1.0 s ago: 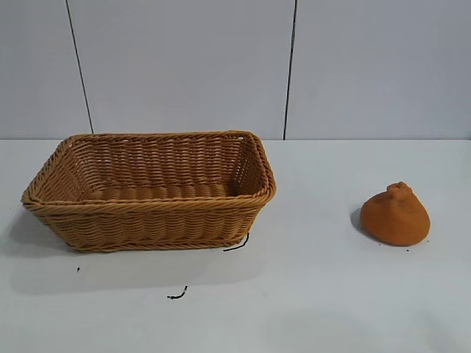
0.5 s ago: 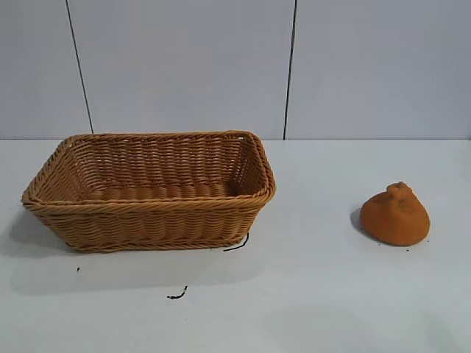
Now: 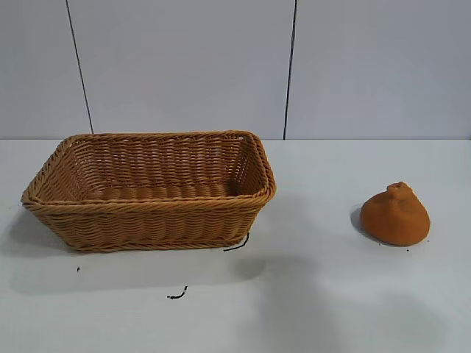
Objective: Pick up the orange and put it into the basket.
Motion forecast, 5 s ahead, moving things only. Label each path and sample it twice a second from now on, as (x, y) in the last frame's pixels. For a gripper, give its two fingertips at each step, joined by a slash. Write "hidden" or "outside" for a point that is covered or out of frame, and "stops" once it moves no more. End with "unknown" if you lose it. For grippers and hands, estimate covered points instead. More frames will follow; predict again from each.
orange with knobbed top: (395, 215) (395, 215) (395, 215) (395, 210) (397, 200) (401, 83) (291, 58) (170, 119) (162, 181) (160, 193) (160, 193)
black robot gripper: outside (431, 114)/(470, 115) (381, 187)/(443, 189) (379, 204)/(426, 202) (391, 193)/(419, 182) (396, 78)/(427, 62) (288, 52)/(316, 36) (166, 117)/(191, 104) (155, 164)/(183, 152) (162, 101)/(223, 95) (289, 60)/(347, 57)

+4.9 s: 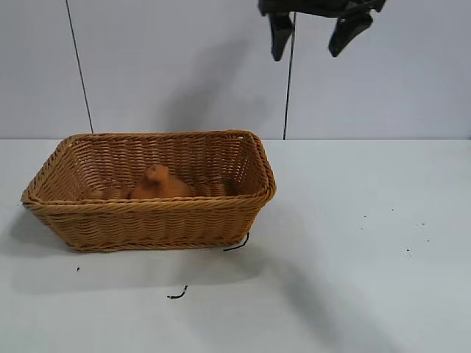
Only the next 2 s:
black robot gripper: (277, 60)/(334, 57) (352, 60)/(412, 61) (364, 65)/(426, 67) outside outside

